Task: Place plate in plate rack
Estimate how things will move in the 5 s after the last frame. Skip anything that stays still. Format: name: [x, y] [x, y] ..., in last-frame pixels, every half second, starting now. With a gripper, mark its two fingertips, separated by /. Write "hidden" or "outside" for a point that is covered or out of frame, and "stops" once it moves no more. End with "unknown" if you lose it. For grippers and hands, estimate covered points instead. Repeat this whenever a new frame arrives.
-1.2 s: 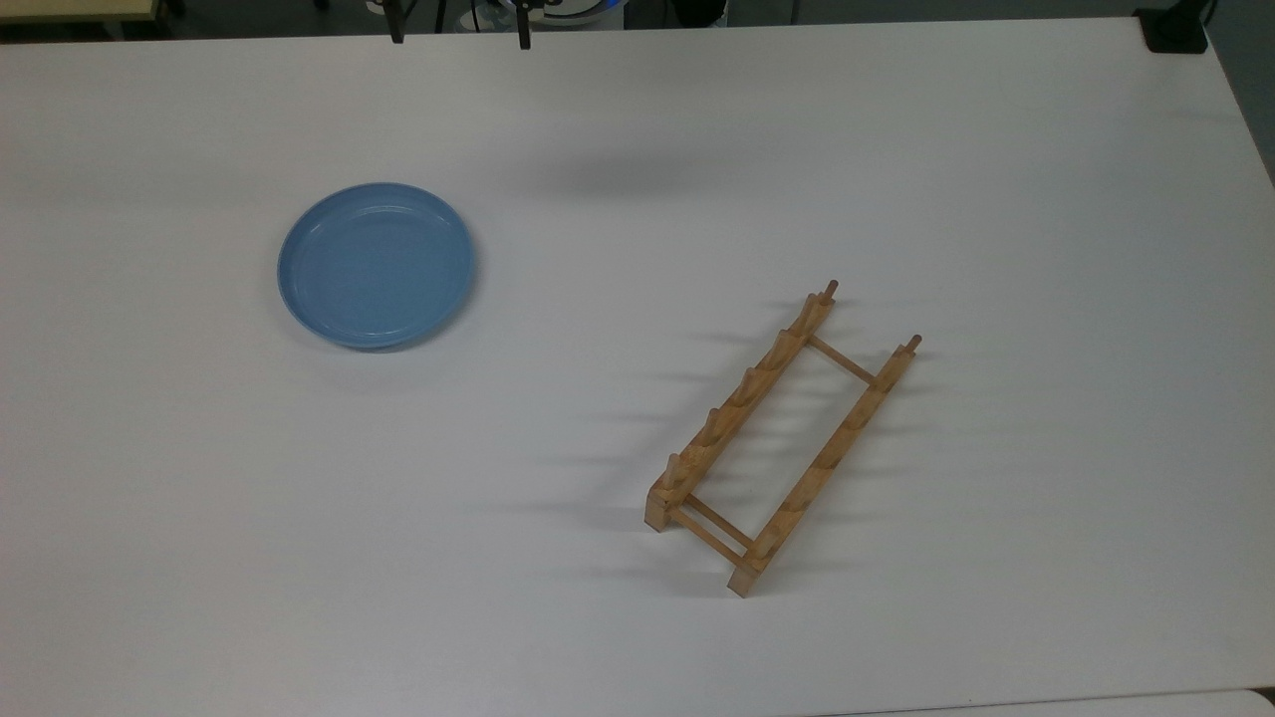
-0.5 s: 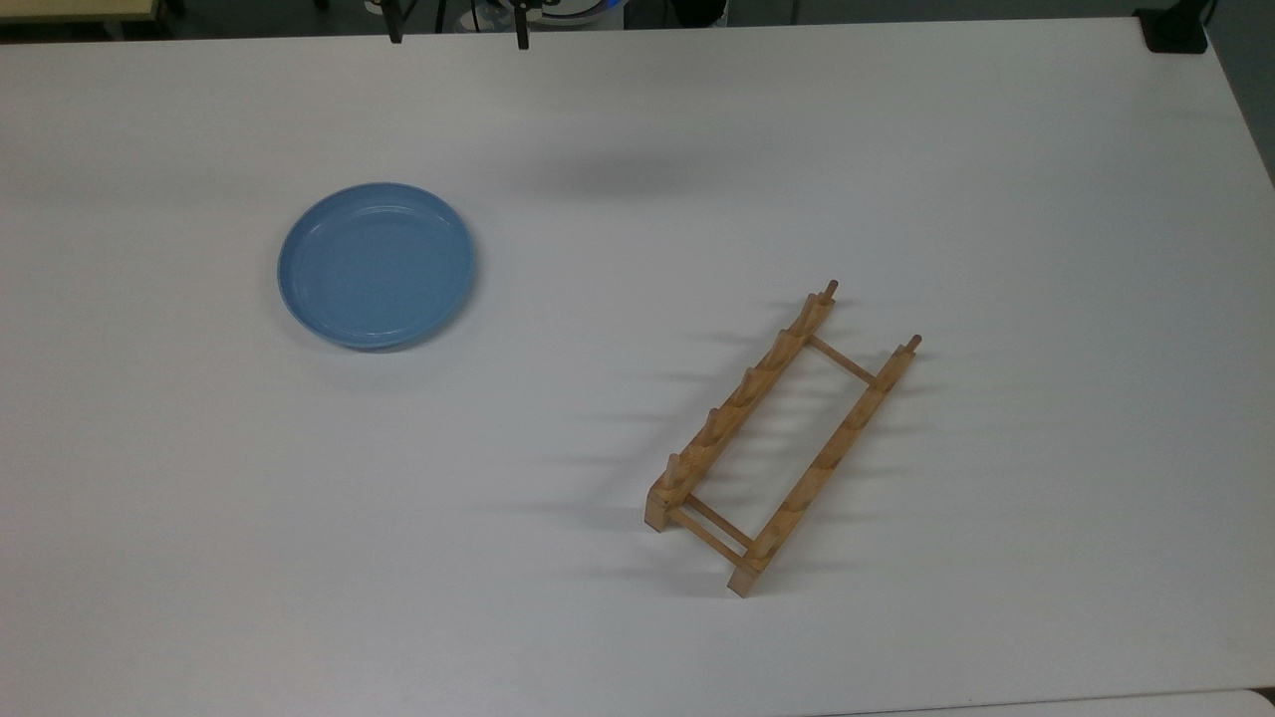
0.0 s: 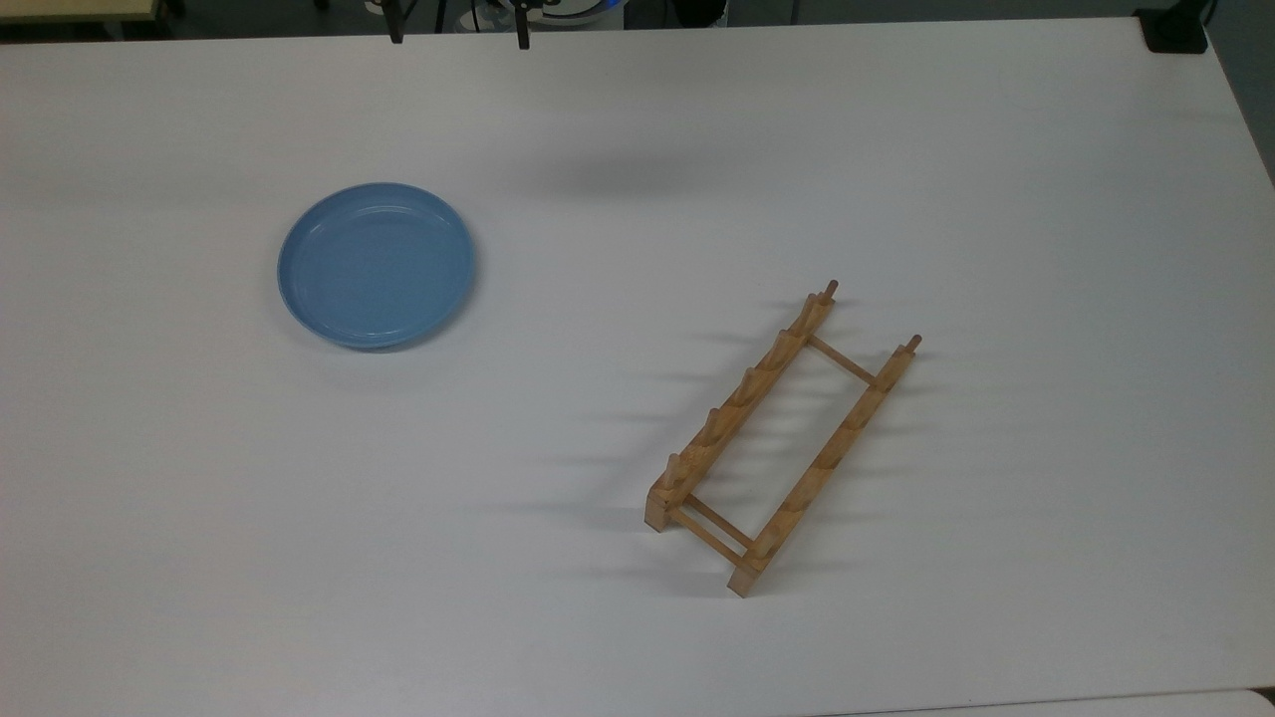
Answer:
blue plate: [377, 267] [377, 267] [377, 267] [377, 267] [377, 267] [377, 267] [377, 267] [379, 274] [382, 282] [401, 273] [503, 258]
gripper: [405, 39]/[519, 46] [404, 49]/[518, 43] [328, 49]/[439, 38] [260, 119]/[360, 116] [231, 175]/[320, 178] [243, 221]/[324, 231] [286, 244]/[331, 256] [306, 252]/[313, 254] [286, 260]/[291, 261] [281, 242]/[286, 243] [388, 206]/[395, 206]

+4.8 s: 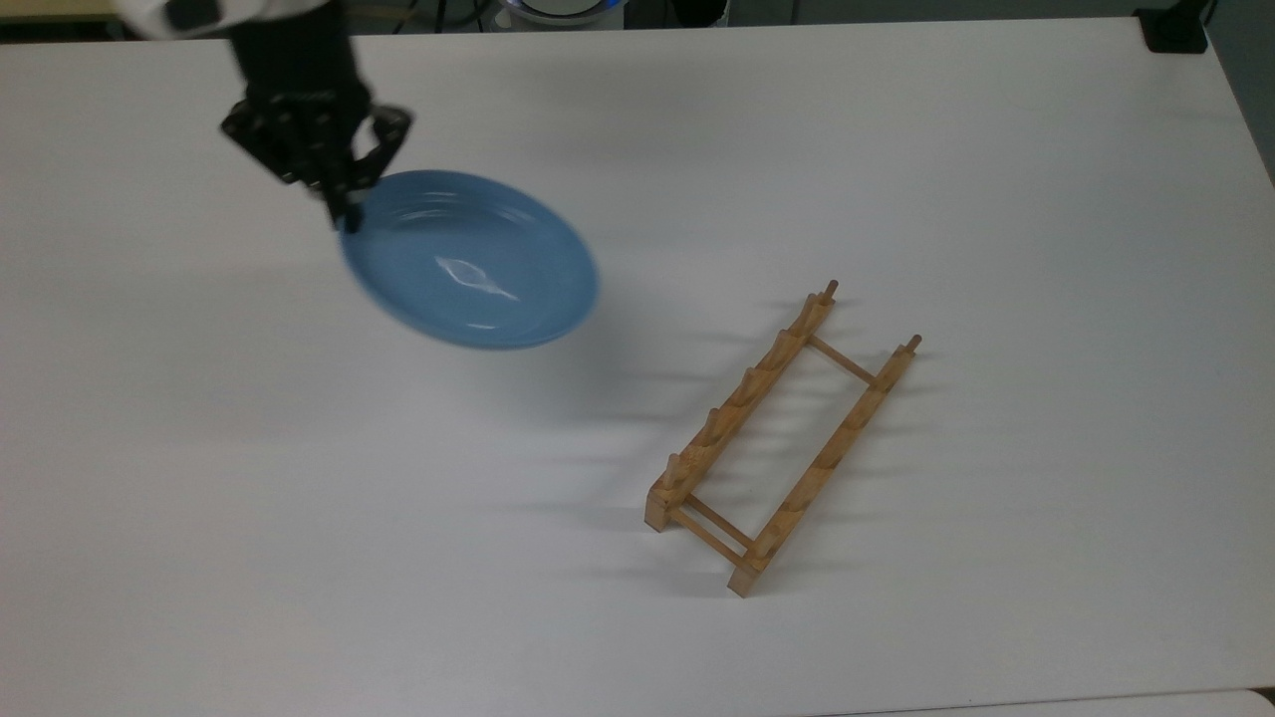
blue plate: [468, 259] [568, 255] [632, 337] [710, 403] [745, 433] [747, 448] [731, 457] stops
gripper: [340, 227]/[347, 227] [424, 203]/[432, 204] [481, 257]/[489, 260] [590, 320]/[597, 323] [634, 354]/[641, 357] [646, 377]/[652, 380] [628, 383]/[683, 404] [615, 315]/[736, 359] [602, 178]/[712, 233] [598, 22]/[679, 82] outside/[579, 16]

